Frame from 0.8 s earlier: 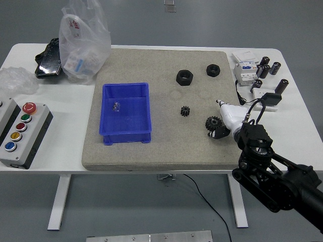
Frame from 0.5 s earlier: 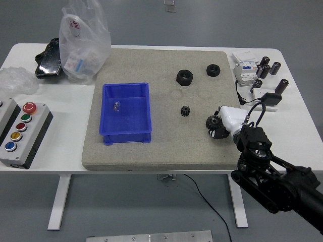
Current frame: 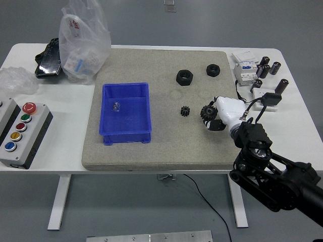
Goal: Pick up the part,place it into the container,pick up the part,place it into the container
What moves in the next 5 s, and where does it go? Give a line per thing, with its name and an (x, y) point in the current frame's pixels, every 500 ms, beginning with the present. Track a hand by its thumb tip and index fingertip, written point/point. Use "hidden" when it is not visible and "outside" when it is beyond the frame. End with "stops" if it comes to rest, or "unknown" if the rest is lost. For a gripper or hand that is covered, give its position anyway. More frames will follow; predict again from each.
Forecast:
large black gear: (209, 113) (143, 96) (130, 120) (130, 117) (107, 128) stops
small black gear: (185, 111) hidden (185, 111) (185, 111) hidden (185, 111) (185, 111) (182, 107) (155, 106) (123, 121) (140, 107)
white and black robot hand: (204, 120)/(209, 105) (140, 106)/(142, 86) (129, 130)/(128, 110) (131, 127)/(129, 107) (137, 117)/(137, 79) (170, 108)/(177, 78) (177, 113)/(180, 93) (180, 114)/(181, 101) (154, 113)/(153, 99) (123, 128)/(116, 111) (133, 112)/(126, 93)

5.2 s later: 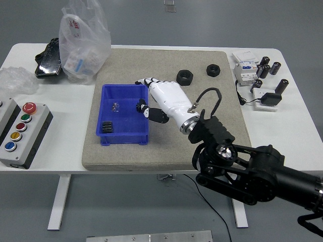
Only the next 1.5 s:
white and black robot hand: (141, 102)/(136, 83) (196, 81)/(197, 68) (237, 86)/(241, 69) (258, 90)/(263, 76)

